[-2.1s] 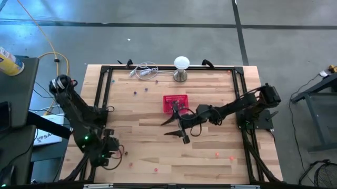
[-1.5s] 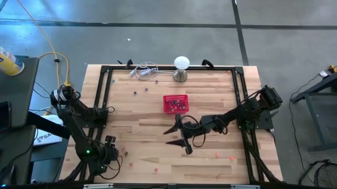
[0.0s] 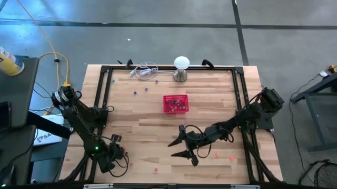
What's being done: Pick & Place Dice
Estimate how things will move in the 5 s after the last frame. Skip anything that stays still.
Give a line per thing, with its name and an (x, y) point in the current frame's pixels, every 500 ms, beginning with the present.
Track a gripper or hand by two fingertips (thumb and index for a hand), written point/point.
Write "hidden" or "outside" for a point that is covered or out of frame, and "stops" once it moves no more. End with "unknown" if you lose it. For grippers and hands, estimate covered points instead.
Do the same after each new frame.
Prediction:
robot's left gripper: (119, 152)/(118, 155) (119, 152)/(118, 153) (138, 134)/(137, 135) (170, 108)/(170, 109) (177, 104)/(177, 108) (176, 101)/(177, 107) (175, 102)/(177, 108) (175, 105)/(177, 110) (175, 104)/(176, 110) (177, 104)/(178, 110) (156, 119)/(155, 125)
robot's right gripper: (171, 155)/(168, 147) (179, 170)/(175, 161) (174, 154)/(173, 146) (177, 157)/(177, 152) (177, 157)/(177, 152) (177, 158)/(176, 153) (178, 161)/(177, 156) (179, 164)/(178, 159) (179, 165)/(178, 160) (179, 166)/(178, 161) (181, 171)/(180, 166)

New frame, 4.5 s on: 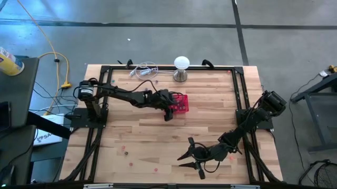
robot's left gripper: (177, 104)/(178, 110) (156, 119)/(155, 125) (127, 143)/(124, 150) (126, 145)/(122, 151) (128, 150)/(124, 156) (127, 152)/(123, 158) (128, 152)/(124, 158) (128, 153)/(125, 157) stops
robot's right gripper: (179, 166)/(178, 161) (181, 171)/(180, 166) (174, 157)/(173, 152) (170, 150)/(169, 146) (184, 176)/(182, 171) (188, 180)/(186, 175) (188, 179)/(185, 174) (188, 178)/(186, 173) (187, 177)/(185, 172) (186, 175)/(184, 170) (186, 175)/(184, 170)

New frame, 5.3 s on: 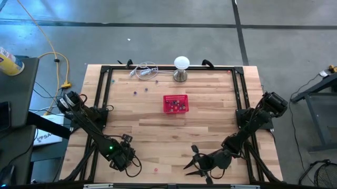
robot's left gripper: (128, 150)/(126, 155) (129, 149)/(127, 154) (129, 151)/(128, 152) (156, 131)/(155, 133) (170, 104)/(170, 107) (172, 98)/(172, 100) (174, 97)/(174, 100) (175, 99)/(175, 101) (174, 100)/(175, 105) (168, 106)/(167, 112) (131, 130)/(132, 136)
robot's right gripper: (186, 174)/(184, 170) (186, 174)/(184, 170) (186, 174)/(184, 170) (184, 172)/(183, 168) (182, 169)/(181, 164) stops

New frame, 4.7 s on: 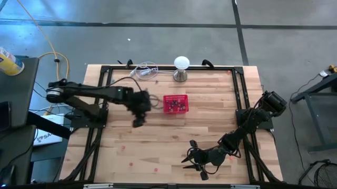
small red die: (123, 148) hidden hidden hidden hidden hidden hidden hidden (166, 117) (172, 106) (172, 106)
robot's left gripper: (147, 116)/(147, 122) (125, 138)/(127, 143) (121, 144)/(120, 151) (122, 142)/(121, 149) (124, 143)/(122, 150) (124, 144)/(122, 150) (124, 146)/(123, 148) (139, 147)/(139, 149) (168, 115)/(168, 117) (172, 105)/(172, 107) (172, 103)/(173, 110)

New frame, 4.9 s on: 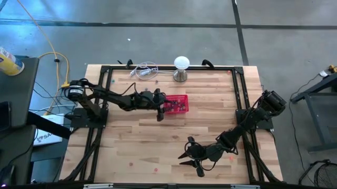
small red die: (131, 164) hidden hidden hidden hidden hidden hidden hidden hidden hidden (172, 108)
robot's left gripper: (172, 102)/(173, 108) (155, 131)/(153, 138) (135, 156)/(132, 164) (131, 163)/(129, 170) (132, 161)/(131, 169) (131, 160)/(131, 167) (131, 162)/(131, 165) (139, 153)/(139, 155) (170, 117)/(169, 119) (173, 100)/(173, 102) (174, 98)/(174, 104)
robot's right gripper: (179, 163)/(179, 159) (180, 165)/(179, 160) (180, 164)/(179, 160) (181, 166)/(180, 161) (182, 168)/(181, 163) stops

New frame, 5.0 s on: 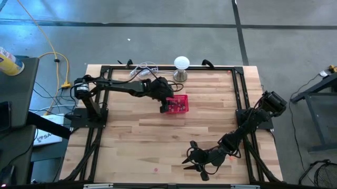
human hand: outside outside outside outside outside outside outside outside outside (81, 3)/(77, 10) (48, 15)/(43, 23)
robot's left gripper: (174, 98)/(174, 104) (174, 98)/(174, 105) (174, 100)/(174, 107) (174, 99)/(174, 107) (173, 100)/(173, 107) (173, 101)/(172, 108) (173, 101)/(172, 109) (172, 108)/(172, 114) (169, 126)/(167, 132) (162, 139)/(161, 148) (161, 145)/(159, 154)
robot's right gripper: (184, 169)/(182, 164) (177, 135)/(178, 132) (174, 114)/(175, 112) (173, 110)/(174, 108) (173, 115)/(173, 113) (173, 109)/(174, 107) (172, 111)/(173, 109) (192, 152)/(192, 150) (215, 166)/(215, 165) (222, 161)/(223, 159) (219, 160)/(221, 154)

